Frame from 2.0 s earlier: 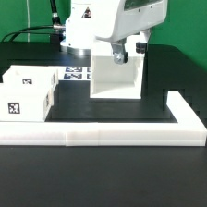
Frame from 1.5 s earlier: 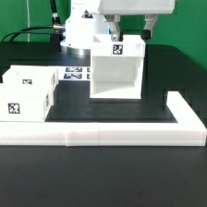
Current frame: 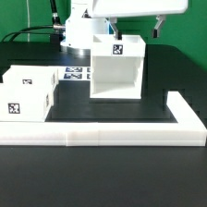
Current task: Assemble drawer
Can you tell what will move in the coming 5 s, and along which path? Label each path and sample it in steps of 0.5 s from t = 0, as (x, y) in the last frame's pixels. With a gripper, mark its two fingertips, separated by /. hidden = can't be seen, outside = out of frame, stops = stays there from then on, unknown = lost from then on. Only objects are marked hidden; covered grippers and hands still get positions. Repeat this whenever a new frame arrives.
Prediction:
white drawer housing: (117, 66) (117, 66) (117, 66) (117, 67) (117, 74) (118, 87) (125, 88) (135, 84) (141, 83) (147, 82) (153, 85)
gripper: (122, 39)/(152, 37) (125, 46)/(155, 46) (139, 47)/(144, 47) (141, 47)/(142, 47) (143, 53)/(145, 53) (146, 68)/(148, 68) (148, 67)/(151, 67) (164, 68)/(167, 68) (159, 64)/(161, 64) (159, 64)/(160, 65) (163, 71)/(163, 72)

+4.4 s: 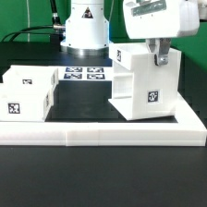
white drawer housing: (146, 81) (152, 85) (157, 88) (161, 92) (161, 92) (161, 92) (161, 92) (154, 92) (151, 92) stops
gripper: (158, 64)/(159, 65) (160, 69)/(161, 69) (169, 79)/(170, 80) (170, 81)/(172, 82) (167, 77)/(178, 81) (153, 60)/(174, 61) (140, 58)/(171, 59) (111, 50)/(151, 47) (73, 55)/(112, 54) (53, 62)/(91, 60) (33, 77)/(70, 76)

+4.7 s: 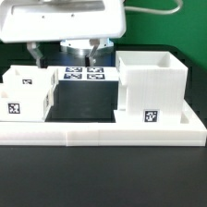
white drawer tray with knob: (21, 102) (21, 102) (21, 102) (21, 102) (21, 102) (21, 102) (22, 101) (27, 98) (35, 97) (43, 100) (54, 103)
gripper: (48, 65)/(87, 64) (28, 84)/(65, 83) (27, 84)/(64, 83) (30, 99)/(64, 100) (31, 103)/(64, 104) (39, 104)/(57, 104) (47, 104)/(49, 104) (50, 102)/(52, 102) (53, 96)/(55, 96) (59, 97)/(61, 97) (58, 99)/(60, 98)

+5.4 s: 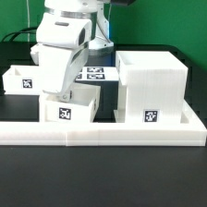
white drawer housing: (151, 92) (151, 92) (151, 92) (151, 92) (151, 92) (151, 92) (151, 92) (151, 92) (153, 92) (156, 91) (159, 91)
white drawer tray with knob: (69, 105) (70, 106) (74, 107) (81, 108) (87, 109) (85, 109) (79, 110) (81, 111) (87, 112) (97, 113) (99, 113)
gripper: (65, 98)/(65, 98) (64, 99)/(65, 99) (70, 102)/(70, 102) (76, 103)/(76, 102) (83, 103)/(83, 102) (79, 103)/(80, 102) (71, 104)/(72, 103) (73, 106)/(73, 105) (76, 107)/(76, 106) (86, 109)/(86, 108) (88, 109)/(89, 108)

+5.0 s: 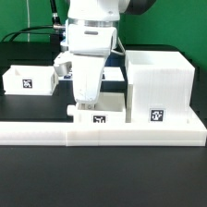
white drawer tray with knob: (99, 113) (105, 111) (105, 110) (105, 109) (105, 109) (105, 109) (107, 110) (109, 109) (108, 109) stops
gripper: (88, 109)/(89, 108) (90, 106)/(89, 105) (90, 105)/(90, 104) (88, 103)/(88, 102) (89, 104)/(89, 103) (92, 105)/(92, 104) (95, 105)/(95, 104) stops

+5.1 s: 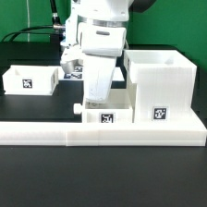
white drawer tray with knob: (107, 110) (107, 110) (111, 110) (116, 110) (116, 111) (116, 111) (116, 111) (116, 111) (121, 110) (128, 110) (128, 110)
gripper: (93, 106)/(93, 105) (93, 106)/(93, 105) (101, 106)/(101, 105) (100, 106)/(100, 105) (103, 103)/(103, 91) (90, 86)/(90, 73) (74, 94)/(73, 79) (60, 105)/(59, 87) (93, 109)/(93, 91) (98, 109)/(99, 90) (96, 110)/(97, 90)

